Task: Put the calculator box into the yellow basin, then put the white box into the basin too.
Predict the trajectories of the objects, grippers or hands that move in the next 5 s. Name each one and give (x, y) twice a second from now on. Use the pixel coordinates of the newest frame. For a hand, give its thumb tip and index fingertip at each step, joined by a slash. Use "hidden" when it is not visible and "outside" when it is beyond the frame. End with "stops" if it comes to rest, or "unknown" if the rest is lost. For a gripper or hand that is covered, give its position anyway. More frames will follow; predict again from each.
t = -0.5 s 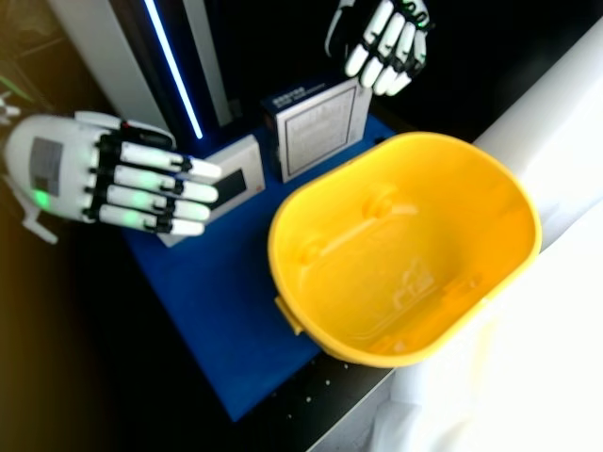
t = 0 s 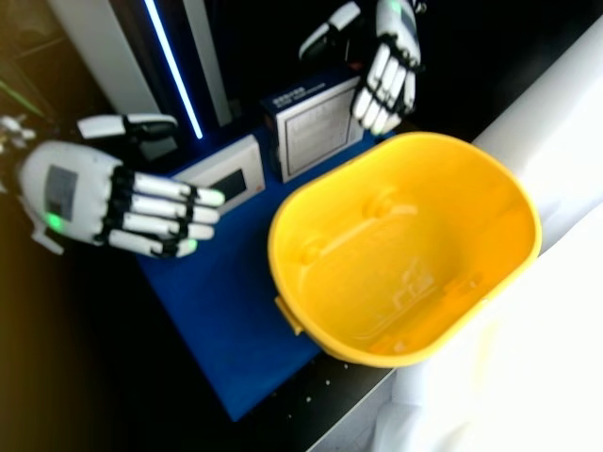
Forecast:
dark blue and white calculator box: (318, 124) (324, 114) (330, 105) (357, 51) (387, 44) (420, 157) (411, 206) (391, 232) (375, 252) stops
white box with gray rectangle: (208, 189) (208, 180) (208, 170) (220, 146) (229, 139) (237, 138) (240, 131) (242, 123) (243, 109) (241, 72) (240, 48)
left robot hand: (175, 125)/(223, 199) (175, 142)/(216, 186) (175, 159)/(210, 174) (177, 143)/(210, 147) (184, 138)/(218, 140) (194, 138)/(229, 141) (196, 131)/(231, 134) (196, 124)/(231, 124) (195, 108)/(230, 106) (186, 64)/(222, 56) (170, 28)/(214, 17)
right robot hand: (302, 56)/(357, 116) (318, 53)/(357, 100) (334, 50)/(357, 84) (374, 10)/(393, 16) (431, 0)/(460, 0) (434, 84)/(475, 118) (435, 107)/(512, 147) (439, 111)/(558, 148) (449, 115)/(595, 151) (477, 121)/(598, 166) (482, 133)/(593, 180)

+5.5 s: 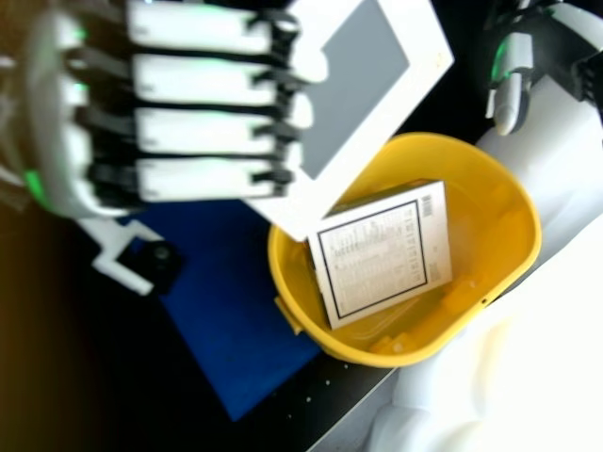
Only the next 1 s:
white box with gray rectangle: (339, 93) (402, 143) (401, 177)
left robot hand: (274, 73)/(325, 67) (351, 135)/(401, 135) (360, 150)/(457, 162)
right robot hand: (504, 132)/(601, 165) (569, 85)/(601, 118) (589, 65)/(601, 94)

